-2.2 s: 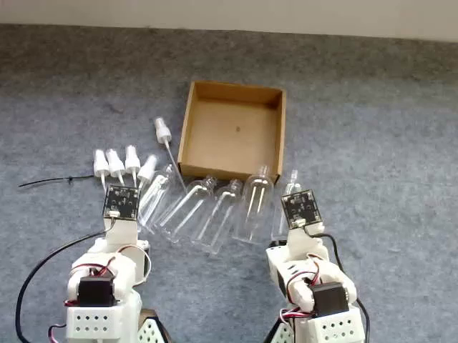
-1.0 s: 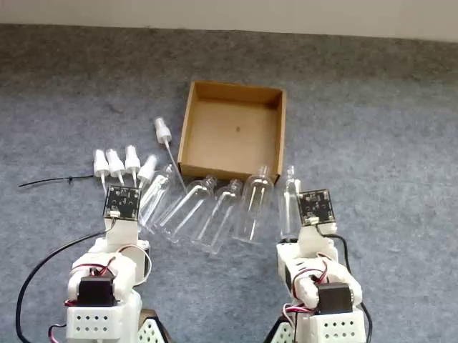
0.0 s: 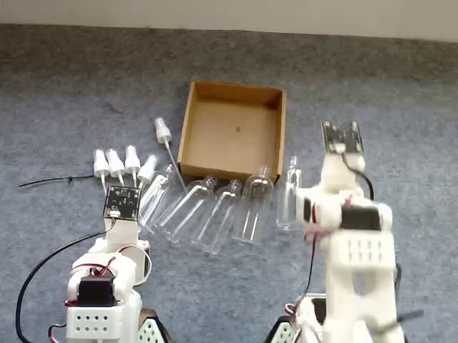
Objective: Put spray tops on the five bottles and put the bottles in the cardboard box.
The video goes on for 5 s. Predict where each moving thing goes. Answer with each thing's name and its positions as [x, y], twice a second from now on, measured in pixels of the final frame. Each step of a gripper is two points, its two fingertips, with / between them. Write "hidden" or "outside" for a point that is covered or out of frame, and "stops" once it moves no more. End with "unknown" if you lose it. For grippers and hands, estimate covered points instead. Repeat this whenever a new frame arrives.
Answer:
clear plastic bottle: [290, 196] [292, 196] [308, 195] [330, 197] [330, 194] [329, 191] [328, 189] hidden hidden hidden hidden
right gripper: [315, 197]/[333, 195] [280, 190]/[305, 187] [297, 196]/[321, 193] [321, 198]/[345, 198] [317, 190]/[343, 189] [314, 184]/[340, 182] [321, 187]/[346, 185] [343, 193]/[369, 193] [372, 207]/[395, 210] stops

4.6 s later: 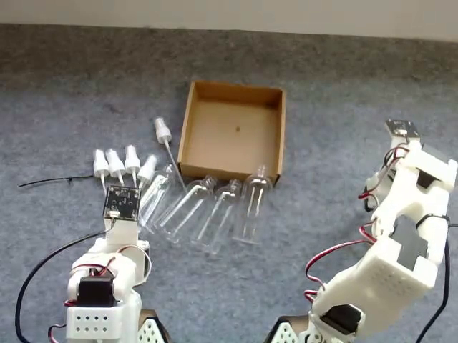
clear plastic bottle: hidden hidden hidden hidden [329, 223] [322, 226] [320, 227] [315, 231] [312, 233] [312, 233] [295, 225]
white spray top with tube: [167, 145] [167, 145] [167, 145] [167, 145] [167, 145] [167, 145] [167, 145] [167, 145] [165, 145] [150, 110] [161, 90]
left gripper: [123, 239]/[132, 239] [123, 239]/[132, 239] [123, 239]/[132, 239] [126, 238]/[135, 238] [104, 204]/[112, 207] [77, 166]/[87, 167] [101, 123]/[116, 123] [131, 125]/[151, 121] [147, 129]/[163, 125] [137, 89]/[150, 87] [149, 59]/[167, 60]
right gripper: [372, 207]/[394, 209] [369, 207]/[393, 207] [376, 193]/[400, 194] [365, 161]/[394, 161] [325, 192]/[355, 190] [307, 208]/[337, 204] [305, 210]/[335, 205] [299, 214]/[329, 208] [296, 216]/[326, 210] [296, 216]/[326, 210] [278, 210]/[308, 201]

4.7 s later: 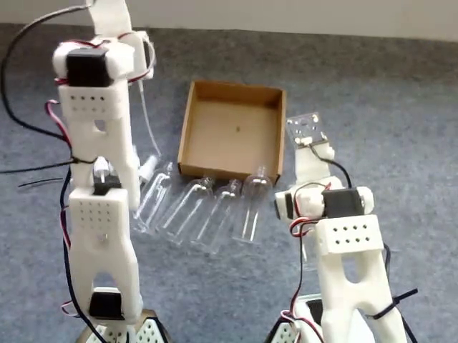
clear plastic bottle: [312, 233] [284, 219] [256, 205] [247, 201] [247, 201] [248, 201] [251, 200] [261, 196] [260, 196] [261, 194] [267, 186]
white spray top with tube: [141, 87] [174, 92] [207, 97] [228, 101] [240, 106] [247, 119] [253, 154] [260, 160] [259, 165] [261, 165] [267, 153]
left gripper: [127, 63]/[142, 61] [163, 57]/[185, 59] [199, 51]/[228, 58] [223, 55]/[253, 64] [238, 65]/[265, 75] [246, 86]/[271, 96] [249, 135]/[271, 148] [250, 140]/[281, 160] [253, 125]/[265, 133] [236, 140]/[247, 146] [202, 155]/[212, 161]
right gripper: [296, 216]/[326, 210] [266, 206]/[297, 195] [236, 196]/[267, 180] [226, 194]/[256, 175] [226, 194]/[257, 176] [226, 194]/[259, 176] [229, 193]/[263, 175] [239, 185]/[278, 172] [238, 183]/[274, 170] [240, 180]/[276, 167] [247, 168]/[283, 156]

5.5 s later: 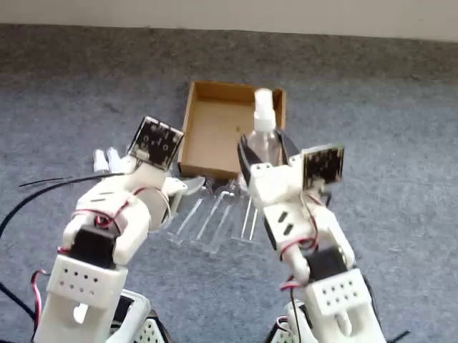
clear plastic bottle: [264, 157] [214, 151] [215, 165] [223, 135] [209, 89] [211, 82] [213, 94] [213, 97] [217, 97] hidden hidden
white spray top with tube: [265, 119] [208, 111] [214, 134] [222, 103] [207, 54] [208, 49] [210, 64] [209, 69] [215, 69] hidden hidden
left gripper: [195, 174]/[205, 179] [202, 186]/[213, 192] [203, 186]/[213, 191] [188, 177]/[202, 182] [133, 156]/[169, 161] [109, 153]/[155, 154] stops
right gripper: [242, 138]/[278, 131] [190, 134]/[222, 121] [191, 149]/[226, 136] [200, 118]/[236, 110] [189, 71]/[221, 65] [192, 63]/[223, 58] [194, 77]/[225, 72] [194, 81]/[225, 76] [198, 83]/[229, 77] [196, 67]/[228, 63] [195, 51]/[228, 49]

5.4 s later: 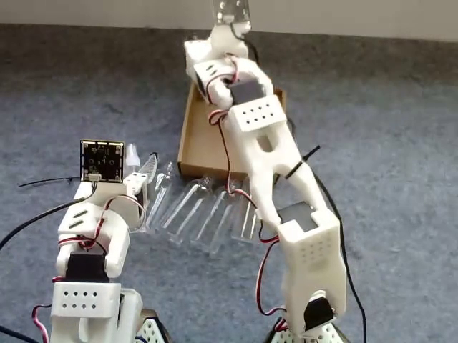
clear plastic bottle: [254, 207] [254, 207] [254, 207] [254, 207] [254, 207] [254, 207] [264, 207] [304, 219] [352, 234] [366, 236] [367, 232]
right gripper: [193, 39]/[228, 37] [218, 64]/[250, 57] [256, 94]/[290, 87] [248, 196]/[278, 187] [240, 205]/[272, 196] [238, 208]/[268, 200] [252, 206]/[279, 200] [294, 217]/[320, 212] [342, 232]/[367, 226] [355, 233]/[380, 227] [354, 228]/[379, 223]

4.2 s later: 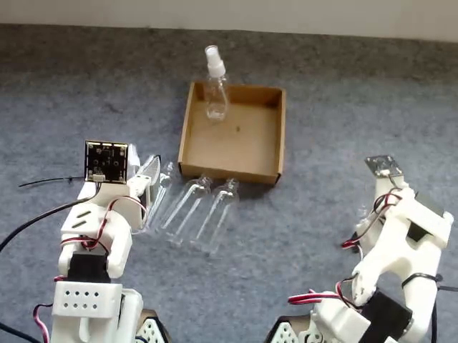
clear plastic bottle: [366, 239] [366, 234] [367, 230] hidden hidden hidden hidden [339, 218] [329, 227] [323, 232] [323, 232]
white spray top with tube: hidden hidden hidden hidden hidden hidden hidden [104, 179] [104, 179] [100, 177] [91, 174]
left gripper: [112, 154]/[158, 156] [112, 154]/[158, 156] [112, 154]/[158, 156] [112, 154]/[158, 156] [112, 154]/[158, 156] [104, 154]/[148, 156] [83, 155]/[124, 155] [71, 156]/[109, 153] [73, 156]/[107, 151] [75, 155]/[103, 149] [76, 154]/[96, 150]
right gripper: [356, 236]/[380, 230] [355, 231]/[379, 226] [353, 226]/[378, 221] [355, 223]/[380, 219] [358, 230]/[383, 226] [356, 225]/[381, 221] [339, 205]/[367, 203] [325, 199]/[355, 196] [313, 213]/[344, 209] [306, 222]/[338, 216] [306, 222]/[338, 216]

